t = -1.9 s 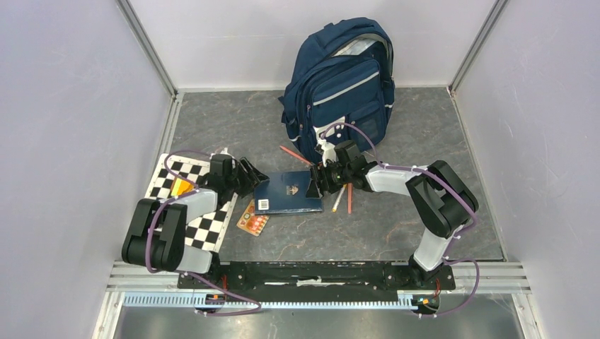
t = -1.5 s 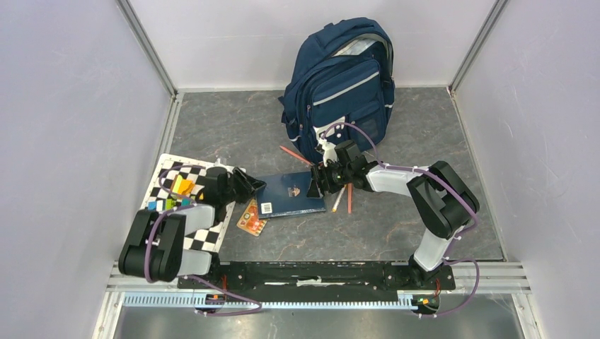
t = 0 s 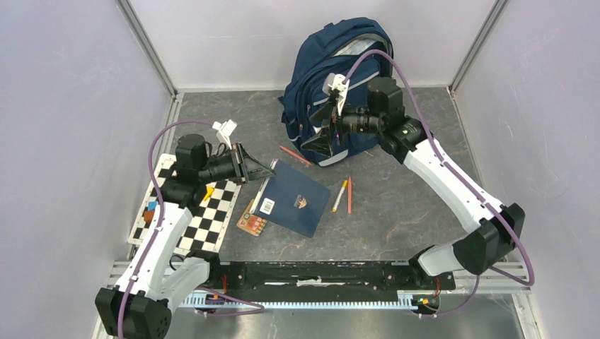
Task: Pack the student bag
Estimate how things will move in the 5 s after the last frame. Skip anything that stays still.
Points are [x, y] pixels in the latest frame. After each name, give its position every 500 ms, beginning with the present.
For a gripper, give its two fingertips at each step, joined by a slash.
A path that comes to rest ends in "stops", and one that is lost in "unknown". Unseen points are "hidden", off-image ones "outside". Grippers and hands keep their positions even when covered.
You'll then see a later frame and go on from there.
dark blue book: [292, 199] [291, 201] [291, 194] [316, 123] [342, 51] [346, 24] [347, 24] [354, 27] [357, 34] [352, 49] [350, 65]
robot's left gripper: [273, 172]/[274, 172] [275, 172]/[276, 172] [275, 161]/[278, 162] [278, 88]/[295, 92] [312, 69]/[332, 80] [320, 85]/[320, 85] [327, 94]/[327, 94] [328, 99]/[328, 99] [331, 110]/[331, 110] [334, 110]/[334, 110] [326, 98]/[326, 98]
robot's right gripper: [302, 145]/[309, 122] [298, 188]/[295, 168] [291, 190]/[290, 187] [347, 109]/[351, 105] [364, 46]/[370, 41] [346, 28]/[351, 22] [353, 19]/[357, 13] [363, 23]/[365, 18] [362, 21]/[364, 16] [358, 32]/[360, 27] [355, 64]/[357, 60]

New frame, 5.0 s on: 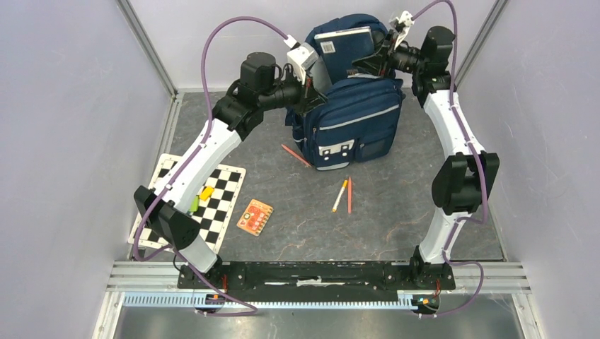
robot's left gripper: [326, 98]/[326, 98] [327, 97]/[327, 97] [325, 94]/[325, 94] [316, 90]/[316, 90] [307, 91]/[307, 91] [309, 93]/[309, 93] [308, 92]/[308, 92] [307, 92]/[307, 92] [308, 91]/[308, 91] [313, 83]/[313, 83] [315, 76]/[315, 76]
robot's right gripper: [354, 61]/[356, 57] [362, 66]/[374, 51] [369, 67]/[384, 47] [404, 60]/[433, 54] [424, 102]/[448, 106] [395, 95]/[412, 89] [393, 86]/[406, 79] [388, 83]/[395, 77] [396, 80]/[396, 80] [405, 69]/[405, 69] [402, 55]/[402, 55]

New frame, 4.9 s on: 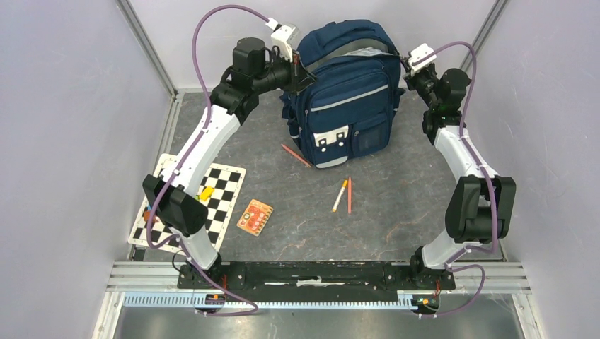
robot's left gripper: [315, 77]/[315, 77] [317, 73]/[317, 73] [317, 69]/[317, 69] [303, 68]/[322, 75] [292, 93]/[313, 99] [291, 90]/[311, 97] [297, 91]/[313, 98] [300, 91]/[315, 99] [300, 92]/[314, 98] [303, 93]/[310, 97] [306, 95]/[306, 95]
robot's right gripper: [404, 58]/[404, 58] [384, 46]/[384, 46] [357, 42]/[357, 42] [334, 30]/[334, 30] [352, 16]/[373, 5] [378, 40]/[388, 44] [368, 46]/[372, 52] [365, 45]/[369, 52] [370, 36]/[372, 40] [371, 32]/[371, 32] [335, 33]/[335, 33]

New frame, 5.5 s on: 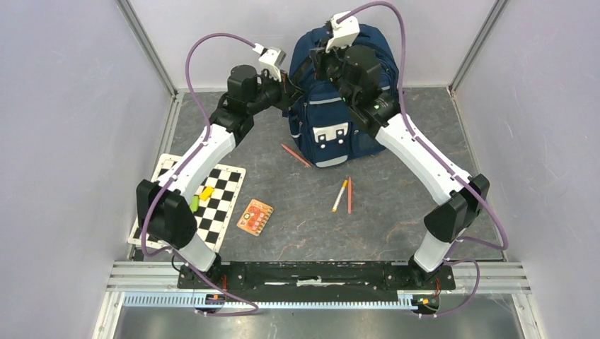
robot's left gripper: [302, 90]/[303, 91] [262, 97]/[284, 102] [238, 121]/[262, 118] [234, 132]/[257, 127] [231, 139]/[254, 134] [227, 143]/[251, 139] [224, 149]/[248, 143] [263, 146]/[283, 149] [294, 135]/[310, 138] [302, 130]/[317, 134] [307, 121]/[316, 125]
robot's right gripper: [310, 51]/[310, 51] [295, 67]/[295, 67] [283, 92]/[283, 92] [279, 111]/[279, 111] [282, 118]/[282, 118] [274, 135]/[280, 128] [252, 123]/[271, 100] [357, 79]/[383, 74] [386, 94]/[407, 95] [404, 92]/[427, 96] [411, 96]/[432, 101]

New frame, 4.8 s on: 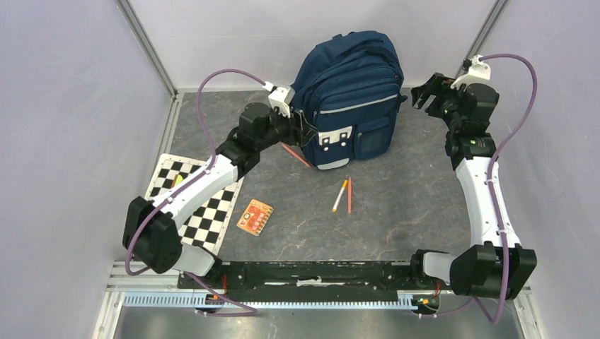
robot's left gripper: [303, 125]/[317, 130] [312, 120]/[319, 124] [317, 120]/[319, 121] [317, 122]/[317, 122] [308, 119]/[308, 119] [301, 120]/[301, 120] [299, 105]/[301, 107] [282, 101]/[298, 118] [288, 111]/[299, 127] [295, 113]/[301, 124] [298, 115]/[302, 120]
robot's right gripper: [413, 90]/[436, 95] [410, 97]/[430, 102] [409, 98]/[429, 103] [408, 100]/[427, 105] [403, 104]/[419, 108] [401, 105]/[417, 108] [399, 106]/[415, 108] [397, 108]/[413, 109] [392, 104]/[407, 104] stops

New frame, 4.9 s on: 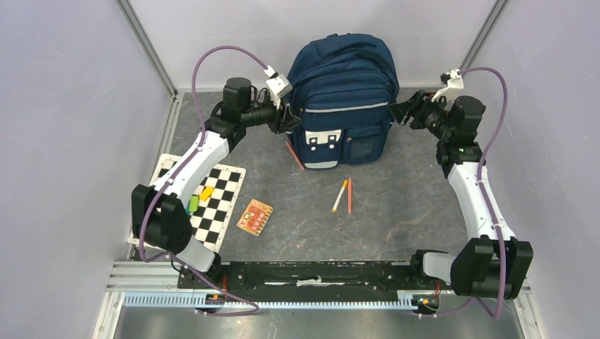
robot's left gripper: [298, 115]/[302, 121] [301, 117]/[301, 117] [294, 115]/[294, 115] [286, 111]/[301, 123] [276, 114]/[294, 122] [299, 115]/[308, 120] [315, 134]/[323, 138] [300, 121]/[317, 127] [271, 127]/[291, 129] [261, 143]/[283, 144] [258, 147]/[280, 150]
robot's right gripper: [390, 106]/[404, 106] [390, 108]/[403, 108] [392, 109]/[406, 110] [379, 110]/[398, 104] [368, 122]/[394, 116] [374, 135]/[399, 134] [377, 123]/[399, 121] [364, 128]/[383, 131] [321, 146]/[334, 150] [325, 140]/[335, 145] [328, 134]/[338, 138]

